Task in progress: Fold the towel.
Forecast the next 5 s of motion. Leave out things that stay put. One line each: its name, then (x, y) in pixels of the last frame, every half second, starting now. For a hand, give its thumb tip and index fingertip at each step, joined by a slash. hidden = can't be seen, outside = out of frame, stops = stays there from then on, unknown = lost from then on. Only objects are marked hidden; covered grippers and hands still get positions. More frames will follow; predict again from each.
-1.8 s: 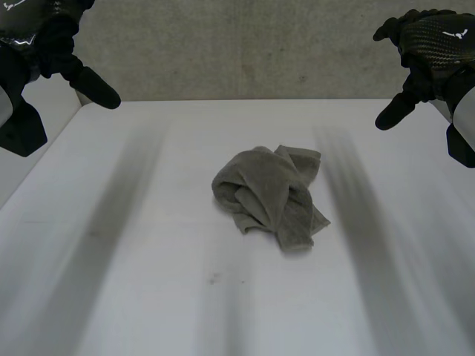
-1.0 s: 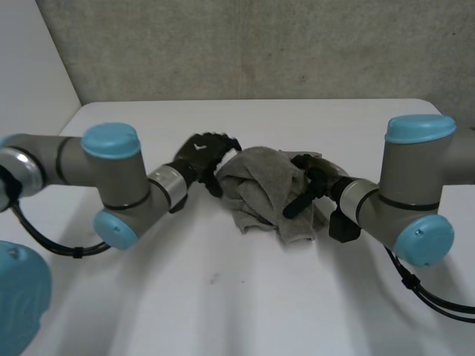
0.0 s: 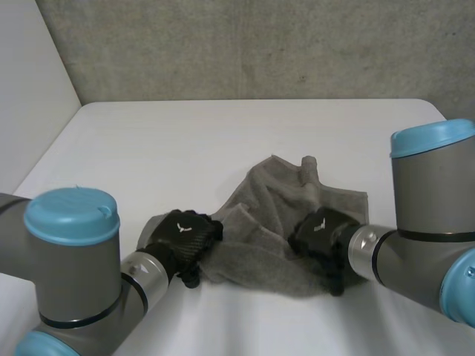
gray towel: (270, 238) (268, 240) (265, 240) (256, 187) (237, 78) (243, 208) (241, 208) (240, 208) (240, 208) (244, 205) (252, 199)
left robot hand: (193, 285)/(220, 237) (180, 264)/(205, 226) (167, 254)/(189, 227) (150, 162)/(170, 137) (111, 82)/(125, 56) (135, 266)/(154, 231) (170, 233)/(191, 205) (181, 218)/(201, 199) (175, 217)/(198, 195) (168, 220)/(193, 193) (161, 226)/(183, 198)
right robot hand: (336, 293)/(292, 244) (348, 276)/(317, 227) (353, 268)/(327, 221) (350, 176)/(331, 144) (345, 74)/(327, 49) (289, 265)/(266, 243) (291, 276)/(269, 254) (291, 274)/(269, 252) (292, 271)/(268, 248) (295, 268)/(271, 244) (298, 264)/(275, 238)

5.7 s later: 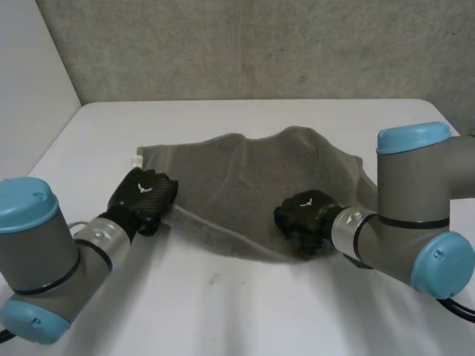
gray towel: (263, 191) (256, 186) (252, 188) (250, 192) (248, 192) (254, 199) (262, 203) (252, 133) (249, 106) (258, 201) (263, 213)
left robot hand: (151, 233)/(170, 205) (140, 180)/(156, 155) (126, 167)/(140, 145) (124, 176)/(138, 155) (124, 181)/(137, 160) (120, 187)/(133, 165) (110, 178)/(125, 158) (99, 114)/(111, 94) (100, 126)/(113, 102) (116, 224)/(133, 202) (118, 196)/(133, 174)
right robot hand: (304, 257)/(281, 228) (347, 255)/(324, 210) (383, 238)/(366, 204) (384, 240)/(367, 209) (379, 225)/(363, 202) (407, 222)/(389, 205) (442, 212)/(418, 194) (420, 127)/(402, 105) (414, 135)/(399, 110) (414, 240)/(389, 219) (420, 231)/(395, 208)

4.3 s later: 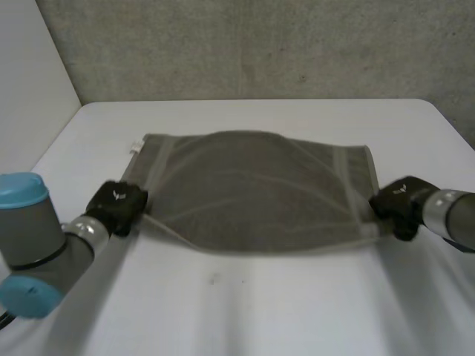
gray towel: (255, 190) (263, 218) (264, 206) (262, 202) (261, 201) (261, 201) (304, 208) (305, 212) (278, 213) (267, 216) (268, 215)
left robot hand: (125, 234)/(141, 211) (104, 210)/(121, 188) (138, 176)/(152, 154) (139, 154)/(161, 105) (128, 172)/(140, 105) (119, 178)/(124, 106) (116, 179)/(120, 105) (116, 179)/(120, 105) (120, 182)/(126, 108) (132, 189)/(140, 118) (167, 209)/(178, 145)
right robot hand: (400, 235)/(379, 215) (434, 248)/(405, 224) (398, 205)/(379, 184) (405, 164)/(392, 114) (406, 220)/(390, 162) (405, 239)/(393, 206) outside (252, 191)/(232, 161) (287, 214)/(263, 172) (335, 246)/(309, 191) (347, 246)/(326, 206)

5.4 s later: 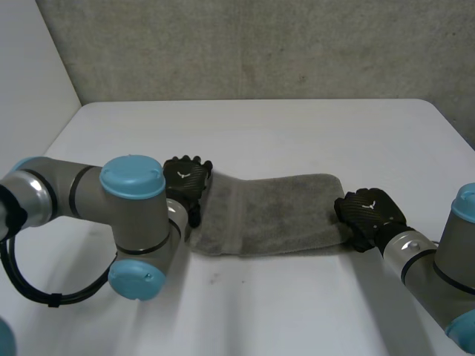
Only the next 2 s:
gray towel: (269, 215) (256, 215) (243, 216) (237, 216) (233, 218)
left robot hand: (195, 224)/(209, 166) (178, 210)/(189, 145) (160, 196)/(169, 123) (199, 211)/(212, 143) (210, 240)/(222, 176)
right robot hand: (355, 247)/(341, 218) (302, 241)/(276, 201) (248, 235)/(212, 184) (269, 228)/(242, 169) (274, 230)/(255, 171)

